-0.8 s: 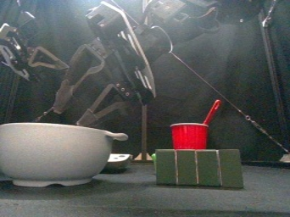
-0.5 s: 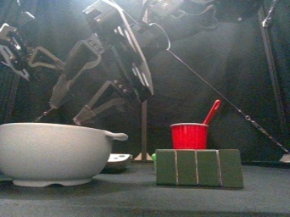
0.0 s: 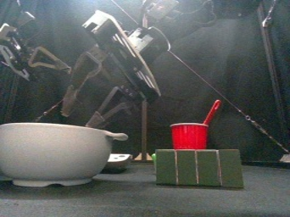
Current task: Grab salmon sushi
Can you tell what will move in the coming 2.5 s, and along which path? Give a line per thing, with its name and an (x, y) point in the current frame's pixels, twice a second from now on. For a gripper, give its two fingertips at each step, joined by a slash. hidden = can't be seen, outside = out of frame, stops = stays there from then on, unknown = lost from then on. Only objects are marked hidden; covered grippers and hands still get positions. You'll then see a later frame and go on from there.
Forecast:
robot's right gripper: (69, 102)/(97, 122) (70, 89)/(97, 106) (68, 104)/(91, 119) (56, 105)/(80, 120) (48, 121)/(75, 132) (44, 142)/(73, 147)

